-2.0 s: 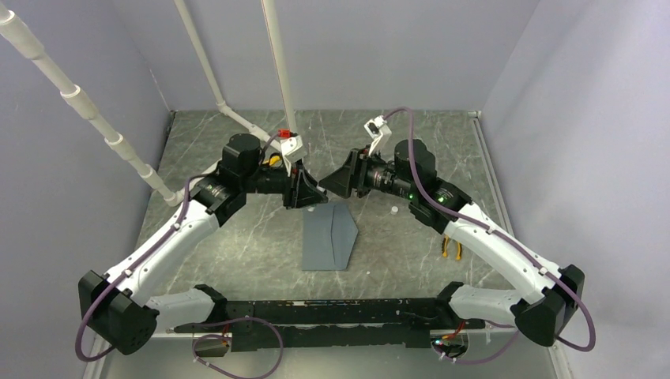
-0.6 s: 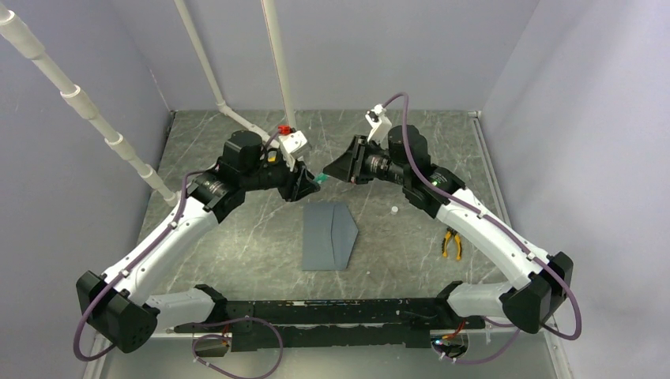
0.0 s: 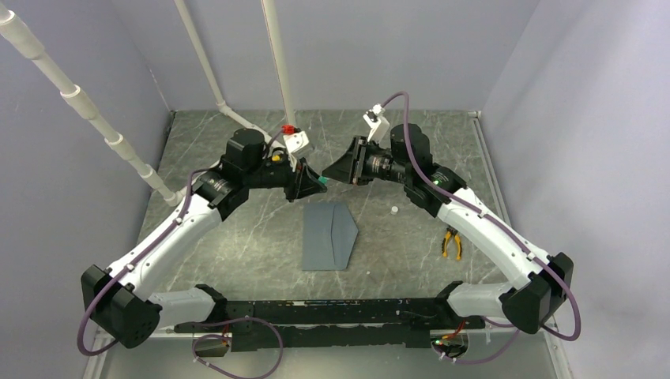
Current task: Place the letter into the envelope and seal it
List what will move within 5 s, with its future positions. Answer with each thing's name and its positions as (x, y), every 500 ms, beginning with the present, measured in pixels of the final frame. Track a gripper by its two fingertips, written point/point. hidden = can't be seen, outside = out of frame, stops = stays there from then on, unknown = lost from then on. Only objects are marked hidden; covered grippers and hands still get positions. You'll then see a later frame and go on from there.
green and white glue stick: (321, 180) (321, 187) (325, 180) (328, 201) (329, 211) (325, 195) (327, 199) (328, 200) (324, 190) (325, 202) (322, 199)
robot's left gripper: (325, 184)/(326, 187) (327, 191)/(328, 195) (327, 183)/(328, 187) (331, 211)/(330, 214) (332, 220)/(331, 224) (327, 197)/(328, 201) (333, 210)/(333, 214) (333, 212)/(333, 216) (326, 189)/(327, 194) (328, 212)/(328, 216) (327, 211)/(327, 216)
robot's right gripper: (323, 173)/(328, 173) (324, 181)/(327, 177) (325, 160)/(340, 162) (344, 213)/(347, 191) (333, 214)/(333, 205) (330, 182)/(331, 182) (330, 206)/(336, 188) (332, 204)/(333, 200) (324, 179)/(334, 178) (331, 209)/(334, 193) (329, 201)/(329, 199)

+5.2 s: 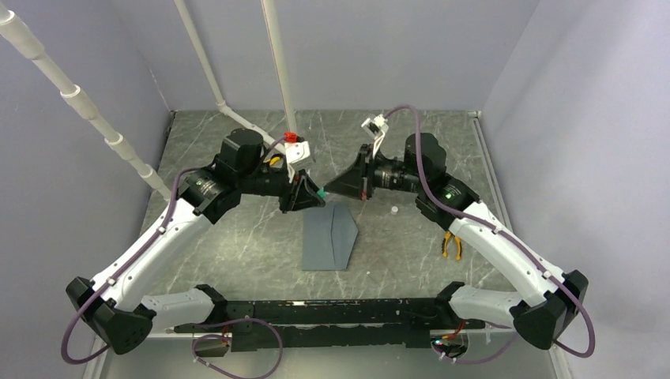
robot's left gripper: (324, 197)/(325, 202) (322, 190)/(324, 194) (327, 209)/(328, 213) (324, 200)/(325, 205) (314, 189)/(316, 193) (322, 199)/(323, 203) (322, 196)/(323, 200) (313, 184)/(322, 206) (321, 197)/(322, 201) (322, 191)/(324, 195) (322, 191)/(324, 195)
robot's right gripper: (326, 186)/(327, 185) (321, 177)/(335, 173) (326, 202)/(331, 191) (327, 185)/(328, 184) (325, 170)/(339, 171) (321, 189)/(330, 184) (319, 186)/(320, 186) (327, 181)/(329, 181) (326, 181)/(330, 180) (321, 184)/(327, 181) (319, 186)/(322, 184)

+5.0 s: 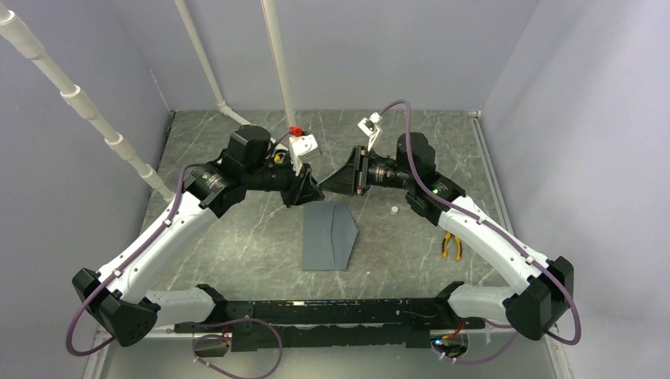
robot's left gripper: (322, 191)/(324, 195) (319, 182)/(326, 200) (306, 195)/(315, 205) (309, 222)/(309, 222) (316, 223)/(316, 223) stops
robot's right gripper: (319, 186)/(322, 184) (318, 186)/(321, 185) (342, 177)/(348, 176) (335, 218)/(341, 216) (327, 232)/(333, 230) (323, 234)/(329, 231) (324, 239)/(330, 236) (322, 230)/(328, 228) (324, 236)/(329, 233) (321, 241)/(326, 237) (325, 232)/(330, 228)

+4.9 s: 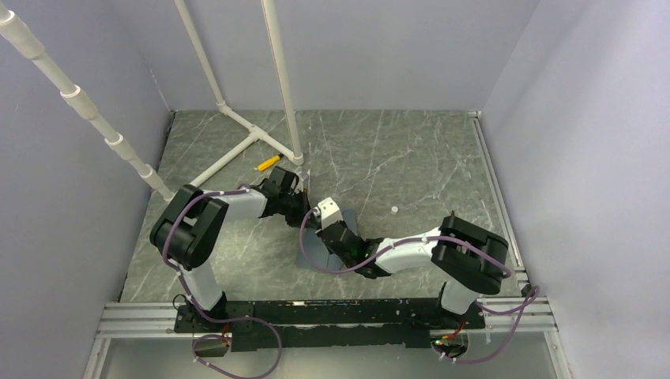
robot's right gripper: (325, 231)/(330, 228) (322, 247)/(327, 243) (323, 233)/(329, 229) (320, 242)/(325, 238) (323, 234)/(329, 231) (325, 235)/(330, 232) (327, 241)/(333, 237) (325, 230)/(330, 227) (322, 238)/(328, 234) (325, 228)/(330, 225) (320, 241)/(325, 237)

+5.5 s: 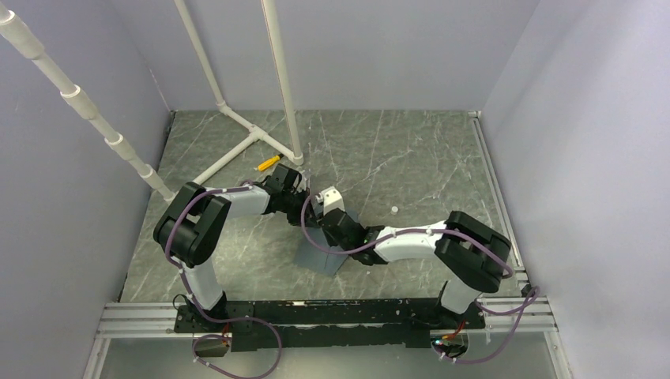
small white cap: (395, 209) hidden (395, 209) (392, 200) (390, 194) (390, 194) (390, 194) hidden hidden (390, 194) (390, 194)
robot's left gripper: (318, 226)/(318, 226) (318, 226)/(318, 226) (317, 227)/(317, 227) (317, 227)/(317, 227) (317, 227)/(317, 227) (317, 227)/(317, 227) (318, 227)/(318, 227) (318, 227)/(318, 227) (318, 227)/(318, 227) (317, 231)/(317, 231) (326, 238)/(326, 238)
robot's right gripper: (326, 227)/(331, 224) (364, 198)/(369, 200) (385, 219)/(387, 224) (385, 212)/(390, 231) (390, 218)/(392, 224) (377, 230)/(380, 232) (356, 241)/(358, 243) (337, 228)/(340, 230) (326, 228)/(334, 232) (327, 230)/(329, 231) (327, 231)/(327, 231)

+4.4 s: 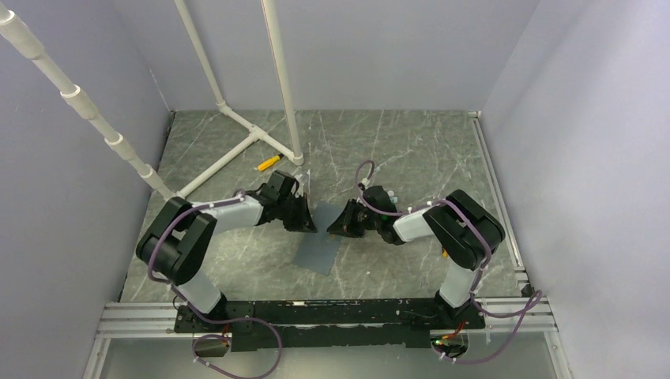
robot's left gripper: (315, 230)/(315, 230) (326, 238)/(326, 238) (325, 239)/(325, 239) (325, 237)/(325, 237) (326, 238)/(326, 238) (324, 239)/(324, 239) (323, 240)/(323, 240) (314, 236)/(314, 236) (310, 246)/(310, 246) stops
robot's right gripper: (327, 230)/(329, 231) (327, 231)/(327, 231) (327, 231)/(327, 231) (332, 225)/(333, 225) (341, 220)/(342, 220) (336, 225)/(338, 225) (326, 232)/(328, 232) (322, 233)/(324, 232) (319, 235)/(323, 234) (318, 241)/(321, 239) (320, 248)/(322, 247)

